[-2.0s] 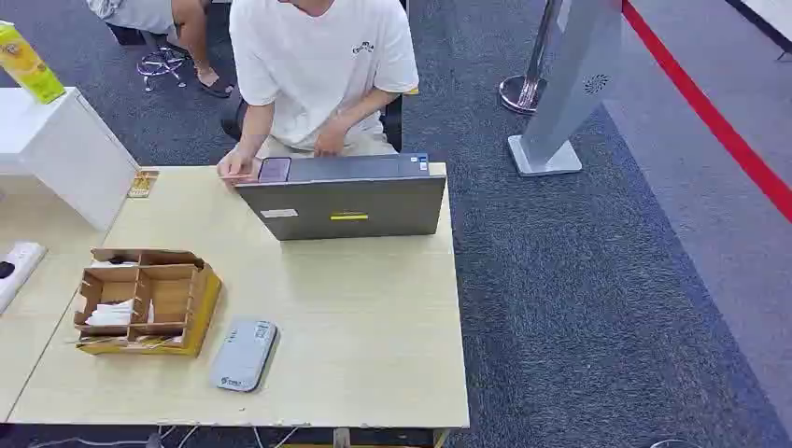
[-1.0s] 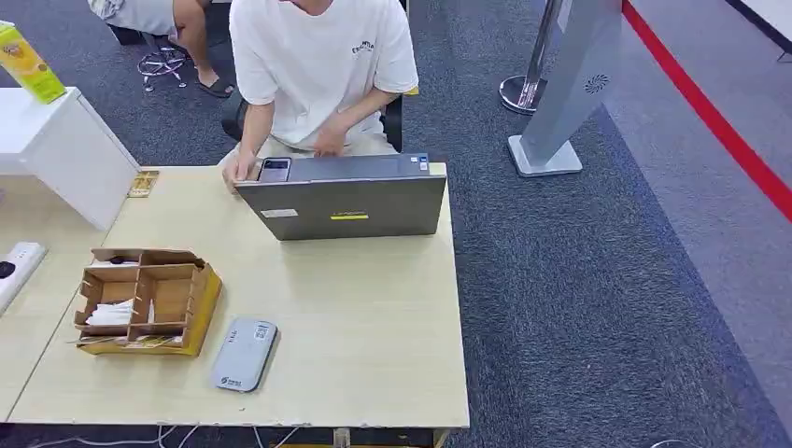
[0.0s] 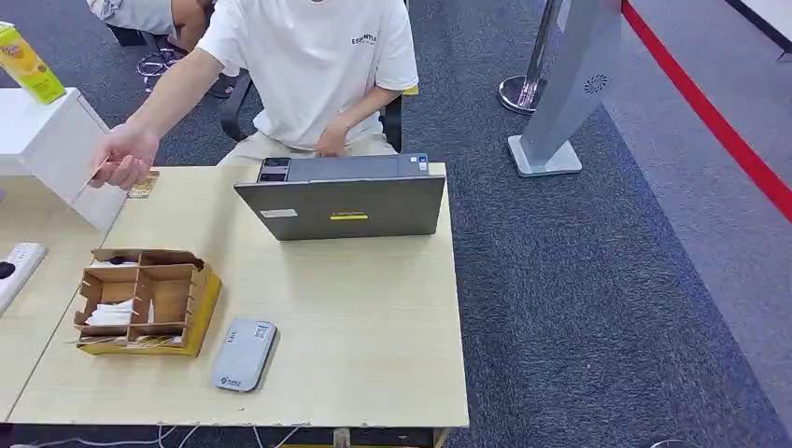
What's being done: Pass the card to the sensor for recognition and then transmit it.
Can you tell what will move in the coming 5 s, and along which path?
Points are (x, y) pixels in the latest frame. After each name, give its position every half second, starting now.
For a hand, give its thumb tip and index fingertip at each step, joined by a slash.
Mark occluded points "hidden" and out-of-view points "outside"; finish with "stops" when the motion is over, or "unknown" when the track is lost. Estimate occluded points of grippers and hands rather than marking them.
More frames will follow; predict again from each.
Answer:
gold printed card: (98, 171) (89, 176) (80, 181) (89, 179) hidden hidden (194, 230) (267, 302) (249, 327) (228, 318) (200, 260)
robot hand: outside outside (71, 187)/(58, 172) (88, 182)/(80, 169) (105, 178)/(101, 166) (137, 189)/(133, 176) (201, 234)/(200, 221) (271, 306)/(274, 292) (258, 331)/(262, 317) (236, 323)/(239, 309) (206, 264)/(206, 251)
human hand on the left: (94, 168)/(93, 183) (92, 169)/(91, 185) (90, 170)/(89, 187) (107, 171)/(106, 185) (195, 167)/(197, 179) (250, 163)/(256, 174) (249, 164)/(258, 174) (245, 166)/(258, 174) stops
human hand on the right: (317, 151)/(322, 158) (316, 151)/(321, 158) (316, 151)/(321, 158) (315, 150)/(320, 158) (314, 150)/(319, 158) (313, 149)/(316, 158) (300, 147)/(305, 156) stops

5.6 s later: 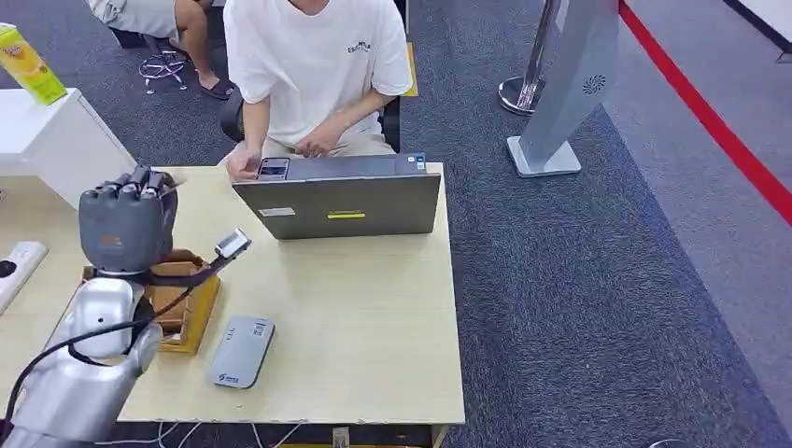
gold printed card: (166, 189) (181, 181) (196, 172) (200, 188) (205, 192) stops
robot hand: (171, 193)/(166, 181) (161, 183)/(151, 139) (151, 173)/(136, 97) (180, 257)/(175, 183) (190, 347)/(195, 271) (157, 374)/(165, 294) (149, 368)/(152, 290) (163, 355)/(160, 280) (170, 359)/(167, 282) (163, 363)/(162, 286) (158, 359)/(156, 282)
human hand on the left: (240, 170)/(254, 177) (208, 170)/(217, 179) (176, 171)/(181, 181) (208, 174)/(200, 190) (233, 168)/(235, 182) (245, 165)/(254, 176) (245, 164)/(255, 175) (245, 162)/(257, 172) (249, 166)/(257, 178) (244, 163)/(254, 176) (241, 163)/(255, 174)

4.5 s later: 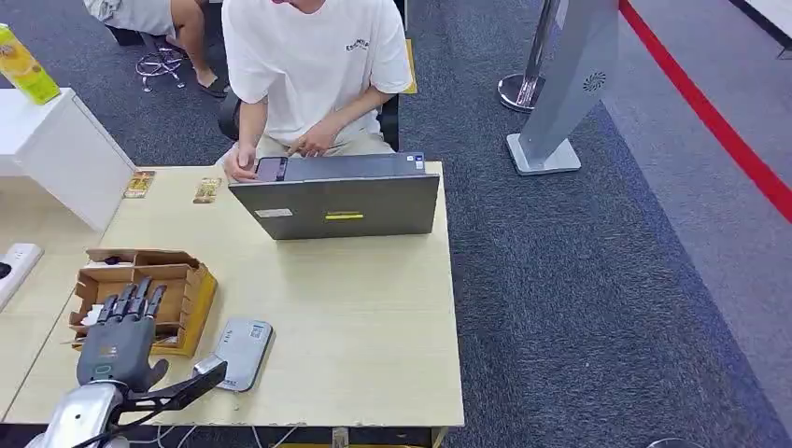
robot hand: (163, 363)/(162, 286) (158, 359)/(156, 282) (158, 359)/(156, 282) (157, 358)/(155, 281) (157, 359)/(150, 283) (161, 357)/(150, 281) (160, 355)/(152, 280) (143, 368)/(146, 296) (116, 386)/(130, 318) (94, 397)/(103, 330) (95, 400)/(104, 332)
bystander's hand: outside outside outside outside outside outside outside outside (160, 32)/(157, 42) (125, 58)/(118, 64) (130, 57)/(124, 64)

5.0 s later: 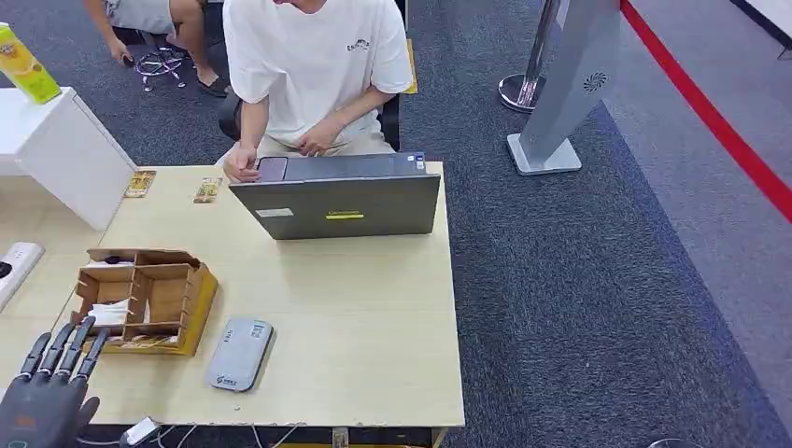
thin pale card: (153, 340) (153, 340) (153, 340) (153, 340) (153, 340) (153, 340) (157, 336) (161, 328) (158, 323) (168, 302) (162, 257)
cardboard box with dividers: (144, 303) (144, 303) (144, 303) (144, 303) (144, 303) (144, 303) (145, 300) (147, 294) (148, 288) stops
robot hand: (95, 400)/(104, 332) (120, 383)/(125, 317) (145, 367)/(146, 302) (150, 357)/(147, 292) (143, 351)/(135, 285) (145, 350)/(137, 282) (151, 345)/(145, 297) (158, 335)/(154, 317) (155, 329)/(150, 313) (163, 311)/(160, 296) (170, 261)/(165, 248)
human hand on the left: (243, 165)/(257, 174) (242, 164)/(257, 174) (242, 164)/(256, 173) (241, 163)/(255, 174) (240, 163)/(254, 174) (240, 163)/(254, 174) (240, 163)/(254, 174) (240, 163)/(254, 174) (240, 163)/(254, 174) (240, 163)/(252, 174) (208, 161)/(236, 176)

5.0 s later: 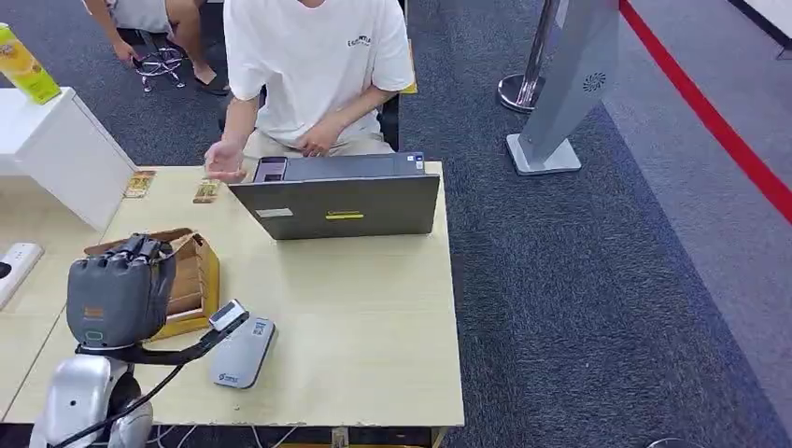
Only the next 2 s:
thin pale card: (162, 257) (161, 163) (171, 165) (185, 192) (198, 219)
robot hand: (170, 261)/(165, 248) (165, 168)/(153, 152) (159, 173)/(139, 139) (151, 203)/(123, 147) (144, 233)/(108, 155)
human hand on the left: (208, 161)/(236, 176) (188, 183)/(207, 198) (179, 198)/(187, 211) (172, 212)/(168, 220) (165, 225)/(148, 230)

